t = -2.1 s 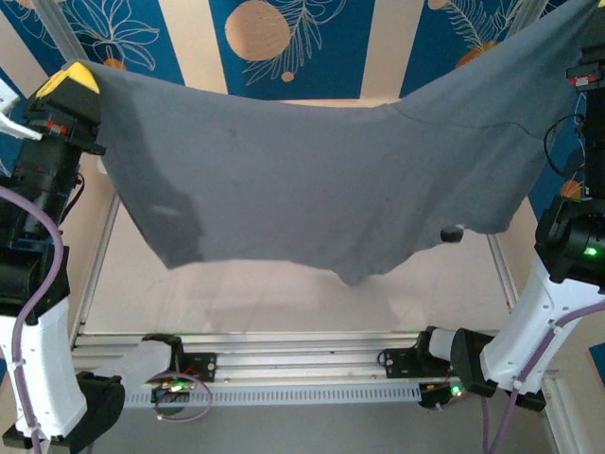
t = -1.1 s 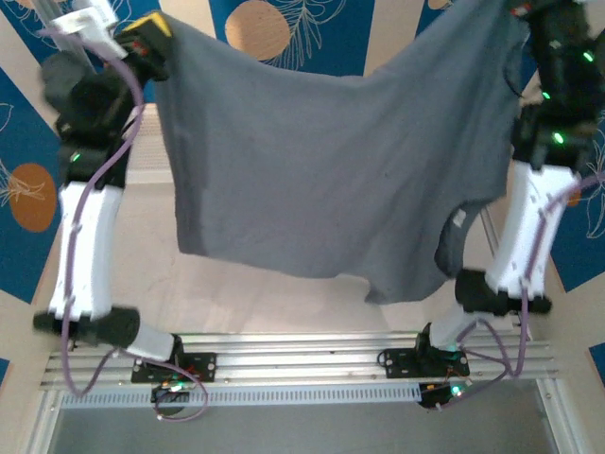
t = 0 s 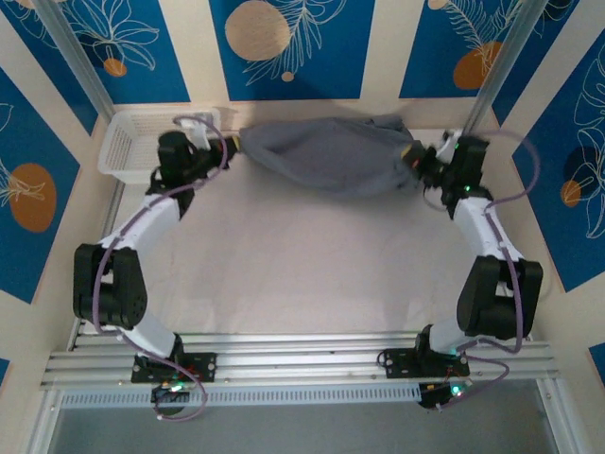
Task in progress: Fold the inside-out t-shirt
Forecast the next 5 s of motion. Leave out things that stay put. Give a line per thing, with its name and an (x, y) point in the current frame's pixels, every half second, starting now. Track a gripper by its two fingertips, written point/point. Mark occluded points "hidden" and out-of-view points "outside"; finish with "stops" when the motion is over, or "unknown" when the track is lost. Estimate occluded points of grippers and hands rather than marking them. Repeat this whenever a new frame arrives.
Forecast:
grey t-shirt: (331, 154) (329, 187) (328, 214) (328, 222) stops
robot's left gripper: (237, 137)/(237, 137) (244, 202)/(244, 202) (194, 233)/(220, 232) (253, 177)/(253, 177) (252, 187)/(252, 187) (246, 185)/(254, 179) (225, 206)/(239, 201) (219, 233)/(234, 228) stops
robot's right gripper: (404, 150)/(404, 151) (414, 199)/(415, 199) (438, 226)/(447, 248) (390, 183)/(394, 189) (382, 184)/(383, 185) (378, 164)/(380, 166) (421, 243)/(431, 259) (421, 288)/(427, 307) (414, 279)/(417, 288) (396, 263)/(414, 278) (385, 264)/(401, 272)

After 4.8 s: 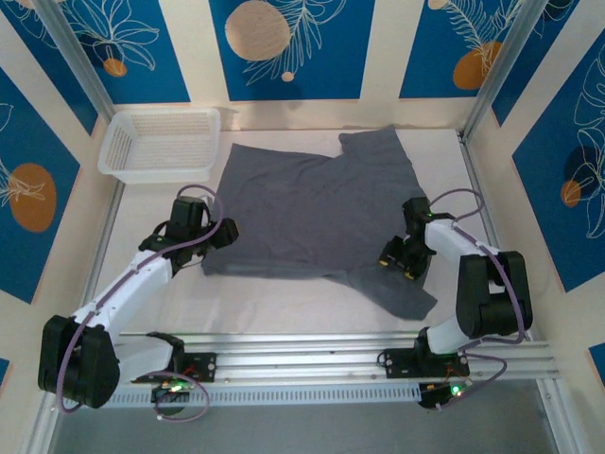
robot's left gripper: (218, 235)/(234, 230) (217, 237)/(233, 232) (217, 238)/(233, 232) (217, 239)/(233, 233) (217, 239)/(233, 233) (218, 241)/(234, 235) (215, 236)/(231, 230) (202, 246)/(217, 239) (193, 263)/(204, 256) (202, 265)/(211, 258) (207, 260)/(207, 260)
robot's right gripper: (386, 263)/(404, 272) (389, 269)/(396, 272) (390, 279)/(395, 282) (390, 281)/(391, 281) (363, 316)/(365, 317) (396, 287)/(409, 300) (405, 300)/(415, 316) (416, 298)/(416, 299) (416, 282)/(416, 283) stops

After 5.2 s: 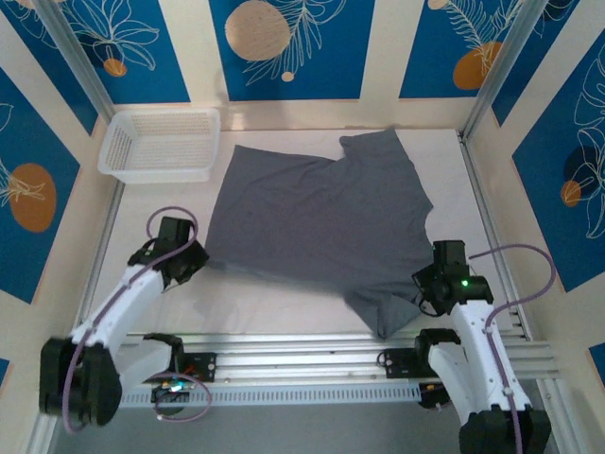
grey t-shirt: (330, 225) (331, 219) (331, 212) (332, 205) (332, 203) (331, 203) (331, 202) (330, 200) (325, 214) (323, 230) (326, 242)
robot's left gripper: (198, 260)/(198, 260) (197, 255)/(197, 255) (206, 219)/(206, 219) (205, 230)/(211, 227) (223, 220)/(237, 215) (224, 237)/(239, 232) (227, 239)/(242, 234) (246, 213)/(246, 213) (244, 234)/(244, 234) (226, 282)/(226, 281) (221, 228)/(236, 225)
robot's right gripper: (427, 285)/(427, 285) (433, 266)/(433, 266) (431, 234)/(432, 235) (424, 223)/(433, 237) (410, 244)/(421, 259) (409, 244)/(409, 244) (403, 197)/(404, 200) (397, 211)/(398, 211) (373, 242)/(373, 243) (383, 270)/(389, 273) (393, 151)/(407, 154)

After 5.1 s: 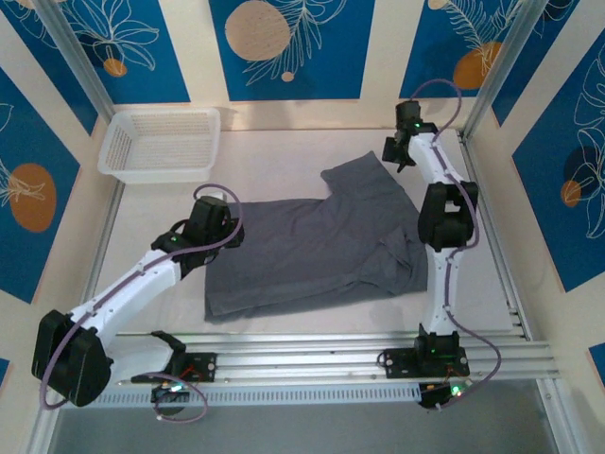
grey t-shirt: (326, 244) (326, 244) (326, 245) (326, 246) (326, 247) (326, 247) (326, 247) (326, 248) (325, 251) (324, 255) (324, 259)
robot's left gripper: (222, 228)/(237, 226) (218, 228)/(234, 225) (201, 211)/(222, 202) (211, 201)/(224, 196) (213, 200)/(221, 197) (209, 206)/(224, 201) (215, 205)/(224, 202) (216, 206)/(216, 206) (209, 204)/(209, 204) (206, 233)/(206, 233) (204, 243)/(204, 243)
robot's right gripper: (390, 156)/(404, 158) (386, 181)/(400, 181) (393, 179)/(393, 179) (395, 160)/(395, 160) (393, 163)/(394, 163) (393, 163)/(394, 163) (393, 163)/(393, 163) (399, 167)/(400, 167) (407, 174)/(407, 174) (417, 195)/(418, 195) (418, 217)/(418, 217)

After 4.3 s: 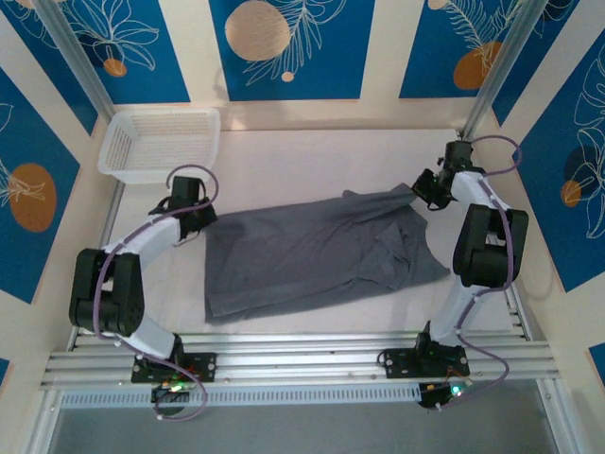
grey t-shirt: (324, 253) (324, 257) (324, 261) (324, 264) stops
robot's left gripper: (204, 215)/(204, 215) (202, 222)/(202, 222) (200, 253)/(207, 249) (201, 237)/(224, 229) (210, 243)/(238, 236) (208, 243)/(236, 236) (208, 243)/(236, 236) (214, 240)/(240, 234) (225, 239)/(251, 234) (258, 240)/(283, 246) (261, 239)/(286, 245)
robot's right gripper: (417, 192)/(418, 192) (421, 193)/(421, 193) (419, 227)/(423, 231) (398, 179)/(415, 187) (383, 196)/(394, 201) (393, 198)/(399, 201) (398, 203)/(398, 203) (411, 232)/(421, 240) (369, 179)/(386, 186) (353, 212)/(363, 214) (358, 210)/(363, 211)

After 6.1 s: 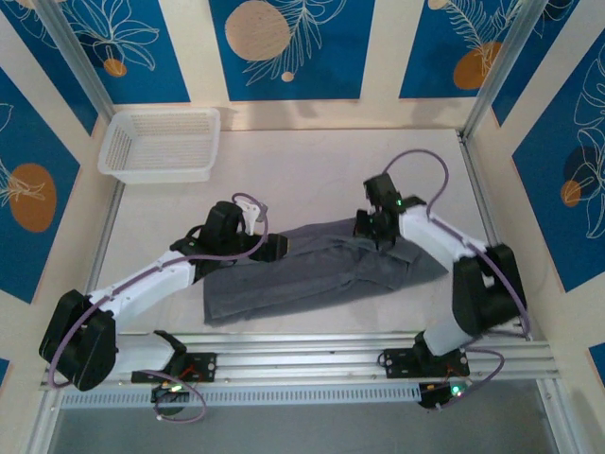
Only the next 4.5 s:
grey t-shirt: (323, 267) (323, 267) (325, 262) (323, 247) (313, 235) (303, 237) (298, 237) stops
robot's left gripper: (261, 236)/(286, 243) (255, 236)/(271, 235) (257, 248)/(257, 248) (297, 208)/(297, 208) (322, 178)/(322, 178) (286, 162)/(299, 158) (238, 246)/(255, 243) (237, 269)/(255, 264) (242, 292)/(258, 284) (250, 293)/(261, 286)
robot's right gripper: (363, 231)/(363, 231) (375, 235)/(384, 240) (386, 239)/(387, 240) (383, 243)/(383, 244) (309, 280)/(310, 281) (310, 242)/(317, 244) (344, 276)/(356, 281) (341, 282)/(347, 284) (335, 293)/(335, 293) (332, 294)/(332, 295)

